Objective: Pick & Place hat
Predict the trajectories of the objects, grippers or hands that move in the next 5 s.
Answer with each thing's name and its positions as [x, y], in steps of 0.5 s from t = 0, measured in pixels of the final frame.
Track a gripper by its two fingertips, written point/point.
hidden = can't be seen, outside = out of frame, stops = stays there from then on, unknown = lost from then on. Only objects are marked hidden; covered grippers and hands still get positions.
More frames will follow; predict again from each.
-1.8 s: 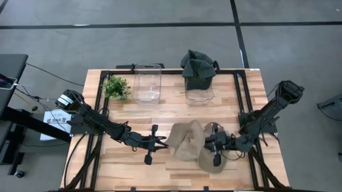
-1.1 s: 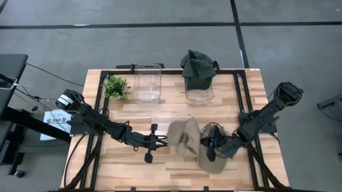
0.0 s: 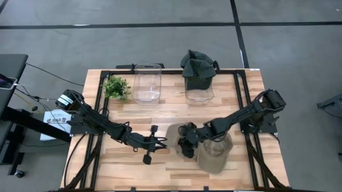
tan baseball cap: [182, 140] [182, 140] [182, 138] [182, 138] [182, 137] [183, 135] [184, 134] [182, 125] stops
robot's left gripper: [167, 147]/[167, 147] [167, 146]/[167, 147] [166, 146]/[166, 146] [167, 146]/[167, 146] [166, 146]/[166, 146] [168, 145]/[168, 145] [167, 144]/[167, 144] [168, 138]/[168, 138] stops
robot's right gripper: [179, 144]/[179, 144] [180, 151]/[180, 151] [184, 141]/[184, 141] [181, 141]/[181, 141] [186, 133]/[186, 133] [193, 154]/[193, 152] [196, 152]/[199, 144] [202, 152]/[204, 147] [199, 152]/[201, 147] stops

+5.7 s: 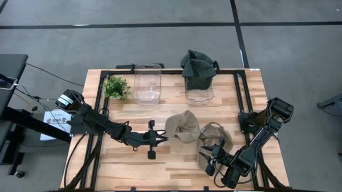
tan baseball cap: [183, 126] [184, 127] [182, 123] [179, 118] [177, 118] [179, 121] [179, 123] stops
robot's left gripper: [168, 139]/[168, 139] [169, 139]/[169, 139] [169, 134]/[168, 135] [166, 129]/[166, 130] [165, 131]/[165, 131] [165, 134]/[165, 134] stops
robot's right gripper: [199, 152]/[201, 147] [198, 152]/[200, 148] [188, 152]/[190, 148] [189, 143]/[192, 139] [201, 120]/[205, 118] [207, 122]/[209, 120] [202, 127]/[203, 127] [192, 129]/[195, 124] [190, 128]/[194, 122] [187, 128]/[191, 123] [186, 128]/[186, 128]

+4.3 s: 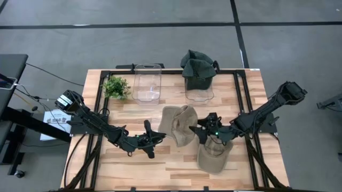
tan baseball cap: [179, 124] [178, 124] [180, 126] [185, 132] [186, 136] [189, 141] [189, 142] [189, 143] [190, 142] [191, 145] [193, 149]
robot's left gripper: [166, 135]/[166, 136] [166, 135]/[166, 136] [166, 135]/[166, 136] [167, 137]/[167, 142] [167, 132]/[167, 138] [169, 136]/[169, 141] [169, 136]/[169, 141] [169, 136]/[169, 141] [169, 138]/[169, 143] [169, 138]/[169, 143] [169, 143]/[168, 148]
robot's right gripper: [189, 127]/[193, 121] [185, 128]/[186, 128] [186, 129]/[186, 128] [186, 129]/[186, 129] [186, 137]/[186, 137] [188, 140]/[188, 140] [188, 140]/[188, 140] [187, 146]/[187, 146] [194, 141]/[194, 141] [193, 141]/[193, 141] [191, 145]/[191, 145]

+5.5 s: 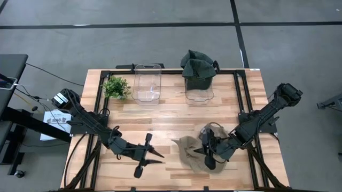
tan baseball cap: [194, 153] [195, 155] [194, 154] [191, 150] [191, 153] [191, 153] [192, 152] [191, 151] [191, 149] [185, 132] [176, 111]
robot's left gripper: [164, 158]/[163, 162] [168, 151]/[167, 155] [171, 147]/[170, 154] [174, 142]/[173, 150] [181, 130]/[180, 139] [185, 133]/[184, 141] [186, 135]/[185, 142] [186, 136]/[186, 136] [185, 136]/[185, 136] [178, 125]/[178, 125] [166, 91]/[166, 91]
robot's right gripper: [194, 151]/[194, 151] [194, 151]/[194, 151] [197, 156]/[197, 156] [191, 150]/[191, 150] [190, 151]/[190, 151] [190, 152]/[190, 152] [190, 149]/[190, 149] [188, 147]/[188, 147] [190, 147]/[190, 140] [197, 134]/[199, 124] [198, 132]/[200, 122]

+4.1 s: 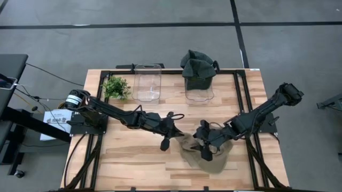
tan baseball cap: [191, 148] [183, 128] [175, 107] [166, 87] [161, 86] [155, 85] [150, 84] [146, 83] [143, 81] [144, 79] [148, 77]
robot's left gripper: [184, 135]/[184, 135] [175, 119]/[175, 120] [165, 84]/[165, 85] [161, 71]/[161, 71] [151, 66]/[151, 66] [143, 64]/[144, 64] [136, 65]/[136, 65] [132, 69]/[132, 69] [128, 71]/[128, 71] [133, 66]/[133, 66] [145, 63]/[145, 63]
robot's right gripper: [191, 148]/[191, 139] [197, 133]/[200, 123] [198, 132]/[200, 122] [198, 132]/[201, 122] [199, 132]/[201, 122] [199, 132]/[201, 122] [200, 134]/[202, 124] stops

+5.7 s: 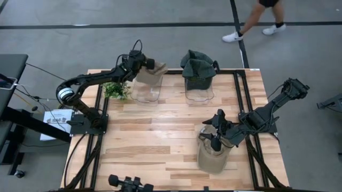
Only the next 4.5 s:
robot's left gripper: [142, 56]/[143, 56] [142, 54]/[144, 55] [148, 54]/[152, 56] [149, 74]/[151, 76] [148, 70]/[148, 70] [151, 58]/[151, 58] [167, 84]/[167, 84] [175, 129]/[175, 130] [177, 133]/[177, 134] [178, 138]/[179, 138]
robot's right gripper: [200, 134]/[202, 124] [200, 134]/[202, 123] [200, 134]/[202, 124] [200, 134]/[202, 124] [200, 134]/[202, 124] [200, 134]/[202, 124] [205, 135]/[209, 125] [213, 156]/[217, 148] [219, 167]/[225, 162] [220, 171]/[226, 167]

